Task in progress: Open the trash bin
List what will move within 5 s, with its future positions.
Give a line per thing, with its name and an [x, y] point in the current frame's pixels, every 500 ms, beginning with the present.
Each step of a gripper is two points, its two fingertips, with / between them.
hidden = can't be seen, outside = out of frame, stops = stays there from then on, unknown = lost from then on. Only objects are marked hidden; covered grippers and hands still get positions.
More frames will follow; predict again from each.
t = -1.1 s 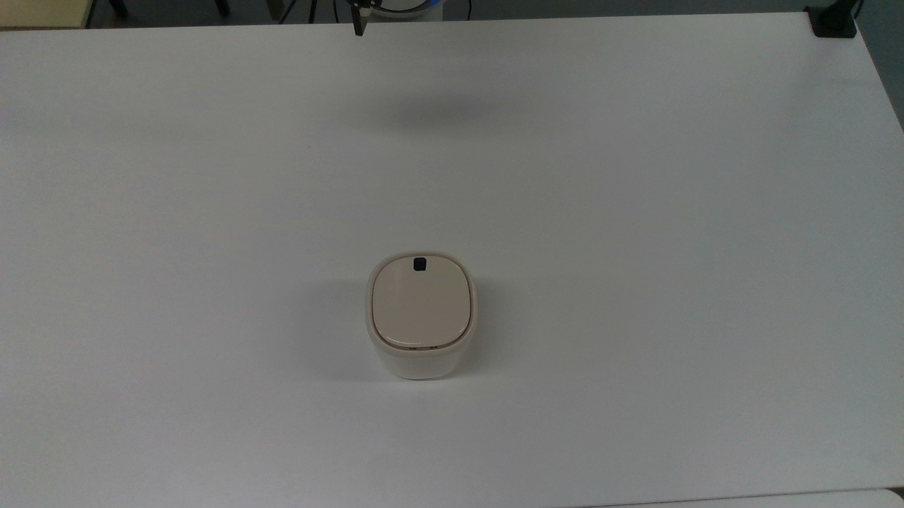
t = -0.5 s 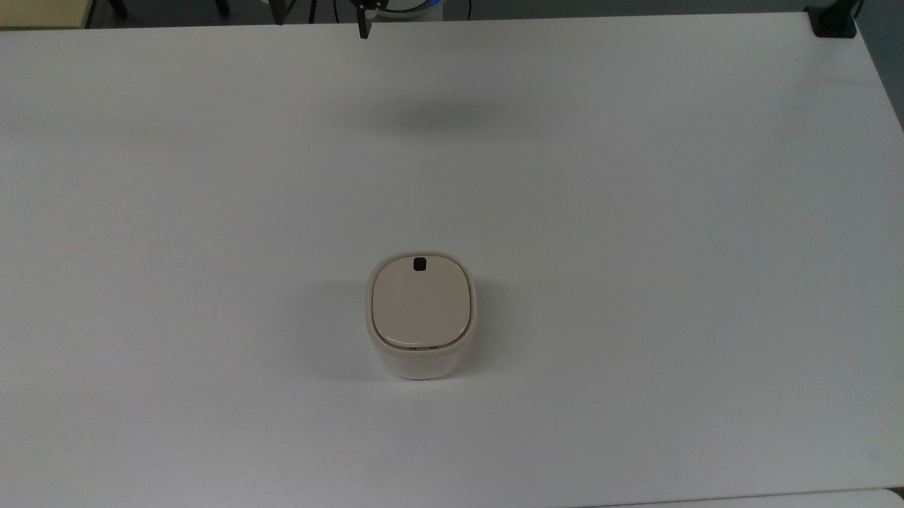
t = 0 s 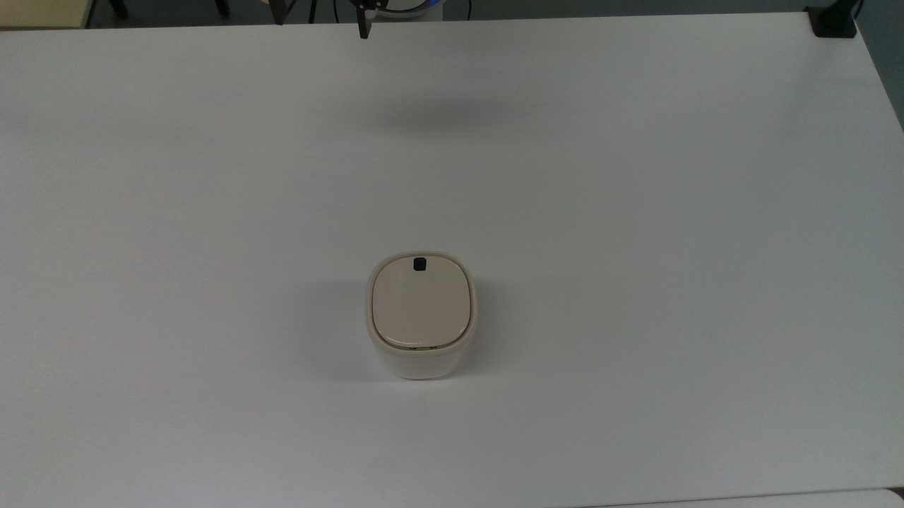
gripper: [287, 25]/[363, 38] [287, 25]/[363, 38] [287, 25]/[363, 38] [286, 34]/[364, 38] [293, 108]/[344, 113] [385, 201]/[386, 201] [416, 260]/[416, 260] [416, 273]/[417, 273] [429, 280]/[430, 280] [431, 280]/[431, 280] [422, 248]/[423, 248]

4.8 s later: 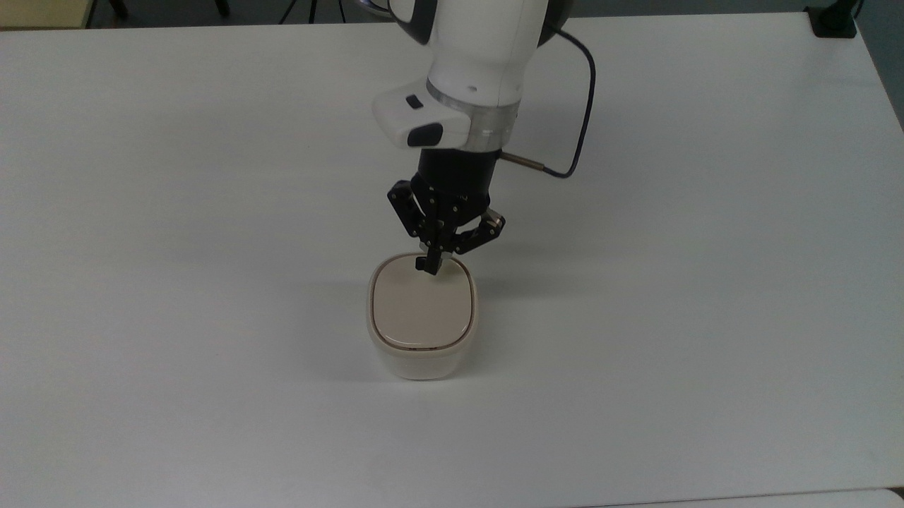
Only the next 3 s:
beige trash bin lid: [422, 302] [422, 302] [422, 312] [422, 320] stops
gripper: [429, 270]/[430, 271] [412, 207]/[413, 207] [407, 191]/[408, 192] [397, 193]/[397, 194] [379, 140]/[379, 140] [346, 56]/[390, 76] [295, 33]/[367, 61]

